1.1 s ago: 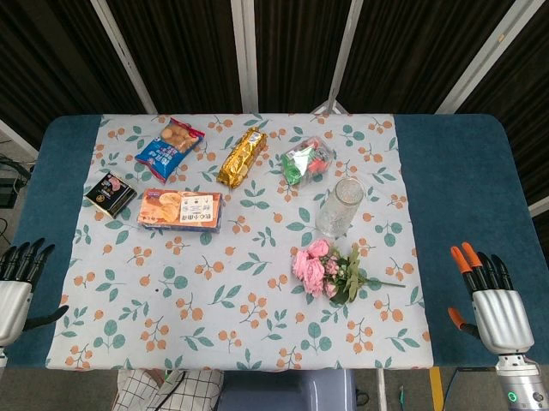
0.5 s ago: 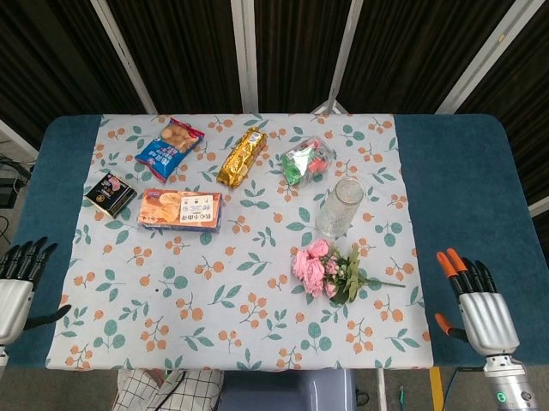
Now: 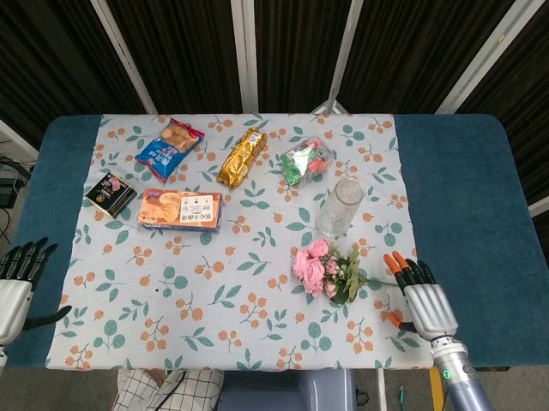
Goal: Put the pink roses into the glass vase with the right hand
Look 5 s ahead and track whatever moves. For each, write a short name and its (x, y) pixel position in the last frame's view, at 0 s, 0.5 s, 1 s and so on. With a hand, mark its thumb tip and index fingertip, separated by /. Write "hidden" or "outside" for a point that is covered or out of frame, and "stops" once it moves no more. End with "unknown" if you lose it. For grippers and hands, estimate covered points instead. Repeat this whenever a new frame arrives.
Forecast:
pink rose bouquet: (330, 272) (330, 272) (329, 274) (328, 277) (347, 247) (439, 148) (446, 98) (405, 95) (376, 99) (361, 95) (365, 103)
right robot hand: (389, 314)/(385, 255) (356, 299)/(353, 242) (336, 294)/(334, 243) (324, 290)/(329, 259) (343, 261)/(356, 234) (422, 169)/(460, 149) (424, 118)/(468, 105) (386, 112)/(423, 100) (360, 115)/(392, 102) (347, 109)/(378, 97) (351, 117)/(381, 104)

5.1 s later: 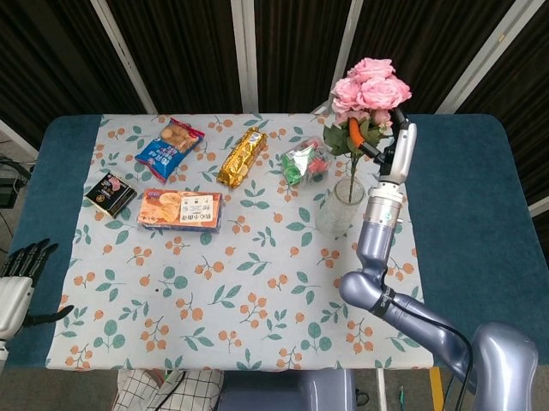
pink rose bouquet: (367, 105) (392, 121) (406, 143) (389, 159) (373, 156) (368, 160) (375, 162) (390, 178) (390, 207) (377, 199) (365, 182)
left robot hand: (73, 306)/(57, 244) (76, 308)/(61, 246) (79, 309)/(65, 247) (81, 310)/(68, 248) (81, 309)/(68, 247) (81, 309)/(68, 247) (81, 310)/(68, 248) stops
right robot hand: (353, 119)/(383, 106) (374, 137)/(407, 125) (389, 158)/(420, 148) (374, 173)/(406, 161) (359, 169)/(390, 157) (355, 174)/(386, 159) (357, 186)/(396, 157) (369, 210)/(408, 183) (375, 240)/(409, 206) (365, 231)/(398, 186) (365, 216)/(397, 152)

